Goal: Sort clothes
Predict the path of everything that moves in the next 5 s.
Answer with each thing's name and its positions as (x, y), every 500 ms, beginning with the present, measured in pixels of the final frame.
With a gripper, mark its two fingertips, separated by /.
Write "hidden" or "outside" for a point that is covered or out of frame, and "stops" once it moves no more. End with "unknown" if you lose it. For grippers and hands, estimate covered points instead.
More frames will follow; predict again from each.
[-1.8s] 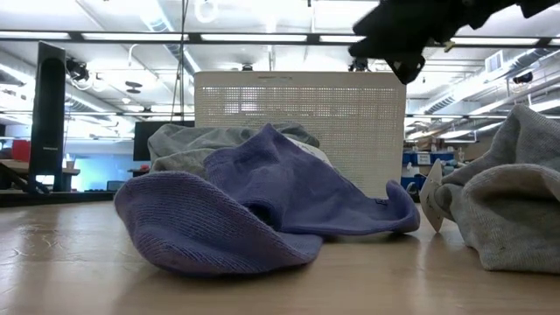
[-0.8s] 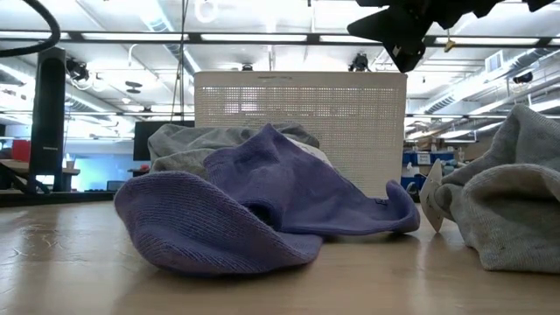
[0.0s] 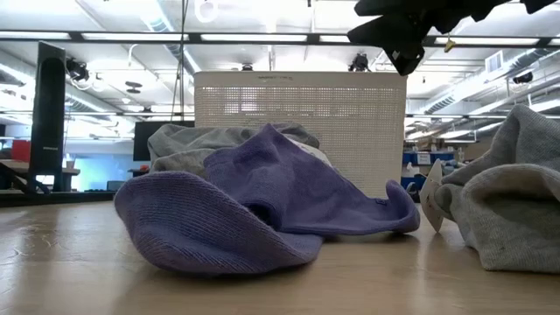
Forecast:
black sock: hidden hidden (9, 131) (246, 60) (255, 57) hidden hidden hidden hidden hidden hidden
grey shirt: (233, 157) (233, 157) (233, 157) (233, 157) (233, 157) (233, 157) (233, 157) (233, 158) (235, 159) (256, 107) (266, 74)
robot's left gripper: outside outside (3, 40)/(3, 40) (214, 2)/(214, 2) (253, 39)/(255, 37) (221, 33)/(223, 25) (155, 41)/(158, 29) (132, 105)/(135, 94) (127, 132)/(131, 119) (122, 163)/(127, 153) (122, 177)/(127, 169)
robot's right gripper: (355, 15)/(348, 39) (354, 18)/(348, 42) (350, 29)/(345, 50) (347, 34)/(343, 54) (339, 45)/(338, 62) (317, 39)/(318, 54) (283, 73)/(284, 82) (237, 110)/(245, 113) (228, 202)/(235, 201) (252, 28)/(252, 28) outside

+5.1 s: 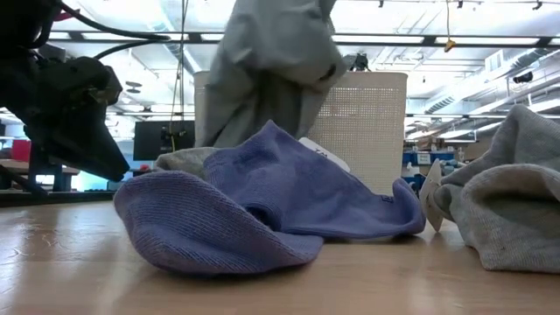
grey shirt: (270, 70) (290, 70) (306, 80) (304, 98) (297, 107) stops
robot's left gripper: (121, 177)/(127, 169) (119, 179)/(124, 173) (119, 180)/(124, 173) (119, 179)/(125, 173) (119, 179)/(125, 173) (119, 180)/(124, 174) (119, 179)/(125, 173) (121, 178)/(125, 172) (141, 156)/(142, 149) (145, 150)/(145, 143) (145, 151)/(145, 143)
robot's right gripper: outside outside (315, 0)/(315, 0) (319, 76)/(320, 77) (314, 118)/(324, 122) (297, 46)/(302, 55) (308, 44)/(309, 50) (350, 106)/(353, 106) (292, 110)/(300, 112) (283, 89)/(283, 89) (297, 66)/(297, 66)

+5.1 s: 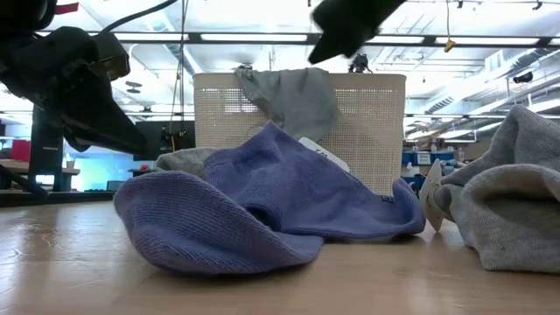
grey shirt: (296, 108) (296, 108) (295, 108) (294, 108) (284, 92) hidden hidden hidden hidden hidden hidden
robot's left gripper: (145, 151)/(145, 143) (146, 149)/(146, 141) (147, 148)/(147, 139) (147, 148)/(147, 139) (147, 148)/(147, 139) (148, 147)/(148, 138) (148, 147)/(148, 138) (147, 148)/(147, 139) (148, 147)/(148, 138) (148, 147)/(148, 138) (151, 141)/(151, 131)
robot's right gripper: (311, 62)/(311, 62) (333, 100)/(333, 96) (331, 113)/(318, 97) (316, 106)/(305, 93) (292, 61)/(292, 61) (316, 50)/(316, 50) (300, 89)/(300, 89) (316, 139)/(316, 139) (309, 109)/(313, 112) (333, 43)/(338, 57) outside/(421, 3)

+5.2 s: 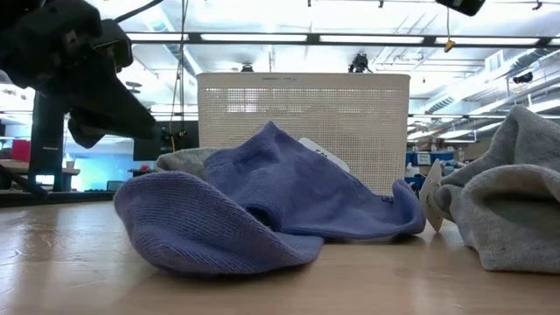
grey sock: (202, 174) (202, 174) (202, 174) (201, 176) (204, 154) (207, 70) (266, 16) (263, 63) (260, 88) hidden hidden
purple sock with tag: (307, 188) (307, 188) (307, 188) (307, 188) (313, 190) (315, 199) stops
robot's left gripper: (154, 135)/(153, 123) (148, 111)/(142, 91) (178, 112)/(166, 97) (205, 156)/(194, 148) (215, 119)/(215, 119) outside outside (264, 29)/(265, 29) (260, 70)/(264, 64) (233, 57)/(238, 49) (194, 20)/outside
robot's right gripper: outside/(442, 5) (540, 90)/(523, 106) outside/(558, 178) (557, 121)/(546, 140) (558, 114)/(546, 134) (553, 114)/(541, 133) (536, 110)/(526, 129) (516, 114)/(507, 131) (516, 115)/(507, 132) (508, 113)/(500, 130) (508, 109)/(495, 125)

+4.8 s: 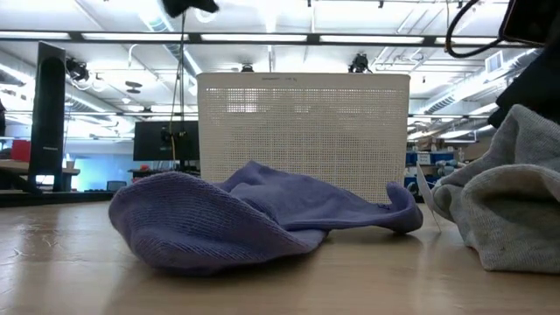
grey sock with tag: (511, 194) (509, 197) (506, 199) (493, 182) (444, 145) (293, 53) (274, 28) hidden hidden hidden hidden
robot's left gripper: (218, 14)/outside (167, 53)/(157, 30) (156, 60)/(145, 35) (157, 61)/(146, 37) (158, 61)/(146, 37) (164, 61)/(151, 43) (170, 62)/(159, 47) (169, 66)/(159, 53) (170, 66)/(161, 52) (177, 91)/(170, 81) (208, 146)/(203, 133)
robot's right gripper: (501, 112)/(493, 129) (509, 113)/(493, 127) (487, 213)/(475, 212) (461, 166)/(460, 166) (429, 39)/(429, 39) outside outside (311, 87)/(313, 87) (313, 99)/(324, 105) (342, 29)/(352, 43) outside/(421, 7)

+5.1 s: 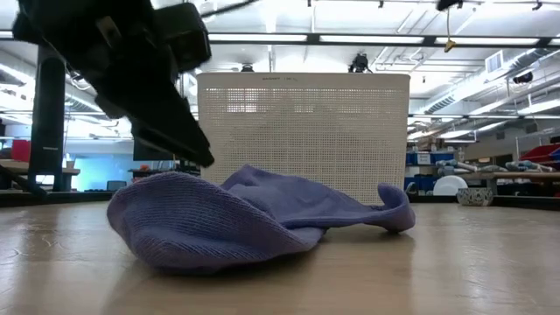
purple sock with tag: (310, 200) (322, 207) (382, 175) (351, 132) (320, 89) (282, 65) hidden hidden hidden hidden hidden
purple sock: (206, 224) (213, 224) (276, 227) (273, 226) (269, 226) (267, 226) (267, 226) (267, 226) (267, 226) (267, 226) (264, 119)
robot's left gripper: (208, 161)/(203, 148) (233, 215)/(233, 202) (308, 125)/(308, 124) outside outside (281, 49)/(281, 49) (272, 116)/(272, 116) (282, 79)/(288, 72) (289, 26)/(291, 14) (255, 4)/outside (194, 56)/(186, 39)
robot's right gripper: outside/(439, 11) (495, 39)/(498, 67) (487, 59)/(491, 85) (492, 42)/(492, 70) (489, 41)/(489, 69) (486, 44)/(487, 70) (480, 46)/(481, 70) (480, 45)/(481, 69) (447, 27)/(447, 58) (342, 200)/(353, 199) (287, 157)/(288, 157)

